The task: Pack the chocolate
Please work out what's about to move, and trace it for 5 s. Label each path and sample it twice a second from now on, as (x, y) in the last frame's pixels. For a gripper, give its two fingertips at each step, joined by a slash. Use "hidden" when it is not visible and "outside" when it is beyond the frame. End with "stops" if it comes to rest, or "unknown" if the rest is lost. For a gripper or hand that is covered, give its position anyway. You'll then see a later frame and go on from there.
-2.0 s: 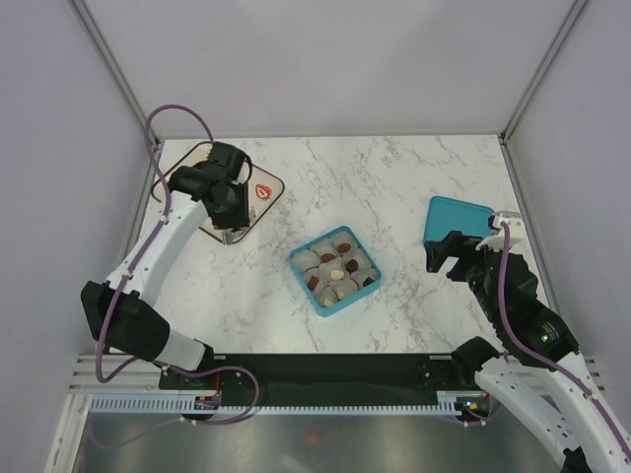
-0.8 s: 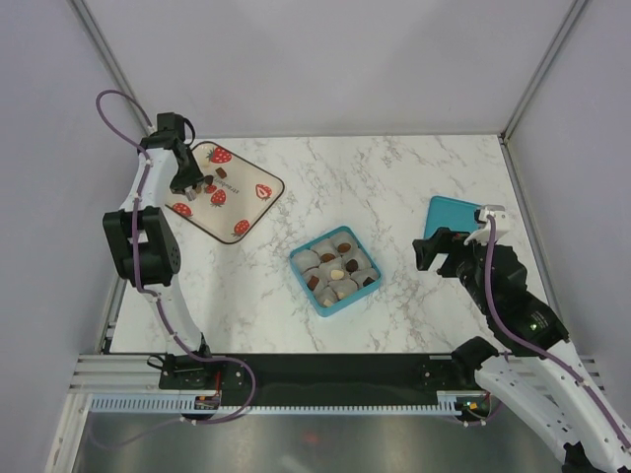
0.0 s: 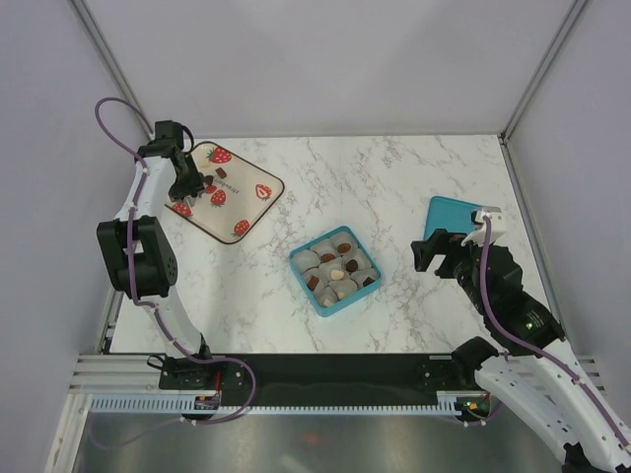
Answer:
metal tongs: (191, 193) (196, 195) (231, 210) (267, 236) (274, 250) (278, 252) (279, 254) (279, 252) (263, 239) (252, 256) (259, 280)
caramel-brown chocolate piece: hidden hidden hidden (292, 228) (303, 245) (306, 250) (305, 255) (305, 265) stops
robot's left gripper: (186, 201)/(199, 196) (189, 202)/(199, 199) (236, 210)/(246, 210) (262, 238)/(272, 240) (270, 252)/(280, 255) (274, 255)/(284, 257) (273, 256)/(285, 260) (271, 254)/(284, 258) (260, 225)/(273, 226) (244, 266)/(256, 265) (246, 289)/(266, 285)

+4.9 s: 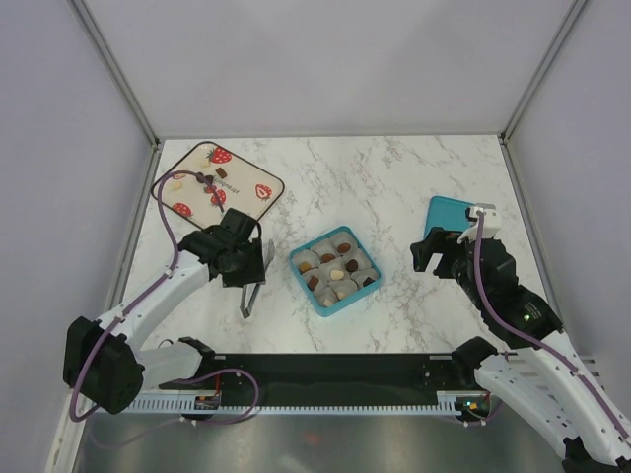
teal square lid: (458, 229) (458, 229) (458, 229) (458, 229) (458, 229) (457, 228) (454, 228) (447, 224) (419, 202) (396, 148) (385, 134)
robot's left gripper: (245, 284)/(263, 281) (249, 296)/(273, 291) (250, 296)/(275, 291) (248, 297)/(278, 290) (261, 243)/(292, 238) (268, 244)/(296, 248) (264, 246)/(291, 250) (266, 245)/(291, 251) (268, 242)/(292, 249) (317, 221)/(321, 208) (347, 198)/(330, 173)
robot's right gripper: (413, 245)/(448, 247) (413, 245)/(447, 248) (413, 245)/(447, 247) (415, 242)/(449, 245) (401, 226)/(437, 230) (427, 216)/(445, 220) (422, 226)/(430, 228) (416, 220)/(416, 220) (395, 210)/(395, 210) (383, 142)/(383, 142) (364, 153)/(364, 153)

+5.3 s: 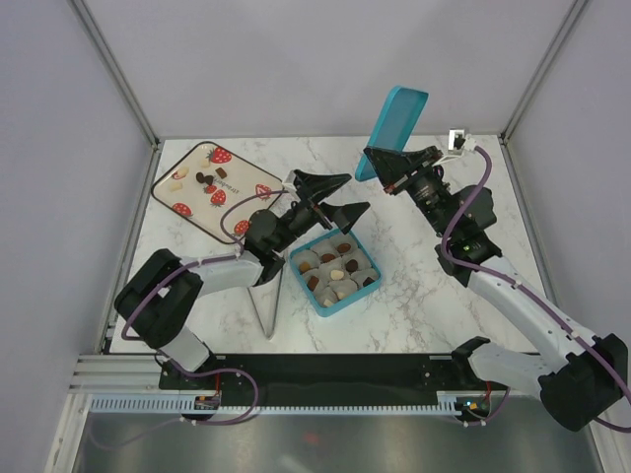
teal square lid: (391, 133) (382, 148) (392, 169) (402, 190) (403, 200) (391, 197) (384, 193) (377, 197) (350, 207) (324, 256) (328, 272)
robot's left gripper: (368, 201)/(351, 176) (376, 187)/(359, 164) (373, 186)/(369, 181) (373, 180)/(373, 180) (376, 185)/(376, 185) (363, 182)/(363, 182) (352, 177)/(352, 177) (345, 183)/(345, 183) (293, 220)/(288, 210) (255, 220)/(264, 212) (267, 258)/(277, 250)
robot's right gripper: (368, 147)/(368, 147) (363, 168)/(363, 168) (381, 200)/(381, 200) (389, 236)/(402, 232) (392, 242)/(413, 241) (407, 179)/(434, 190) (413, 199)/(419, 217) (407, 200)/(407, 203) (378, 196)/(378, 197) (346, 245)/(347, 246) (348, 257)/(349, 258)

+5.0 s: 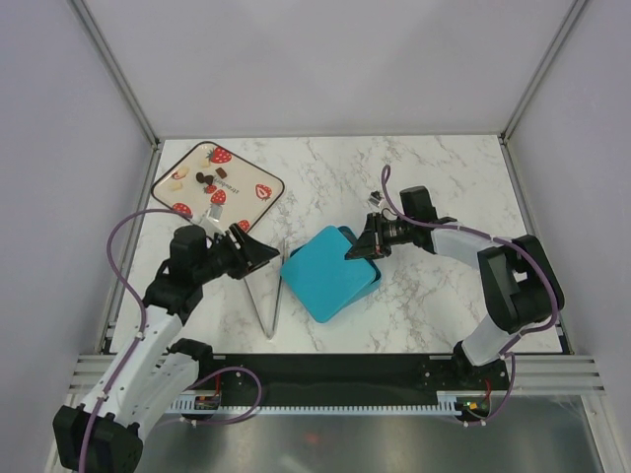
teal square lid: (328, 273) (328, 263) (331, 260) (333, 261) (333, 263) (335, 266) stops
robot's left gripper: (268, 259)/(277, 251) (269, 270)/(277, 264) (277, 280)/(283, 276) (289, 288)/(293, 286) (292, 289)/(294, 288) (296, 288)/(297, 287) (301, 285)/(303, 285) (307, 283)/(308, 282) (303, 283)/(304, 282) (304, 240)/(307, 240) (311, 258)/(313, 257)
robot's right gripper: (347, 257)/(349, 258) (347, 247)/(349, 247) (351, 244)/(352, 244) (353, 248)/(354, 249) (355, 248)/(356, 249) (358, 245)/(363, 249) (368, 236)/(382, 242) (365, 248)/(378, 250) (367, 250)/(373, 251) (372, 241)/(390, 245) (356, 243)/(356, 243)

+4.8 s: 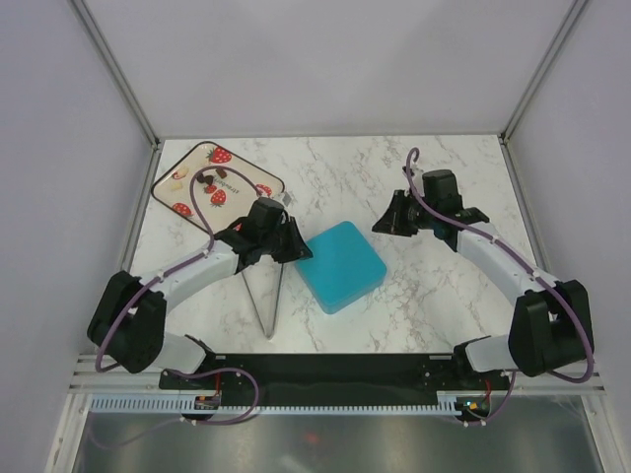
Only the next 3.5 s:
robot's left gripper: (309, 255)/(311, 254) (313, 257)/(314, 257) (312, 263)/(314, 262) (300, 227)/(302, 227) (299, 248)/(300, 248) (297, 236)/(300, 236) (264, 221)/(287, 233) (260, 246)/(283, 258)
robot's right gripper: (374, 229)/(375, 229) (335, 255)/(335, 255) (338, 275)/(338, 275) (353, 247)/(353, 247) (349, 237)/(349, 237) (355, 232)/(356, 232) (382, 237)/(414, 231) (401, 253)/(432, 251)

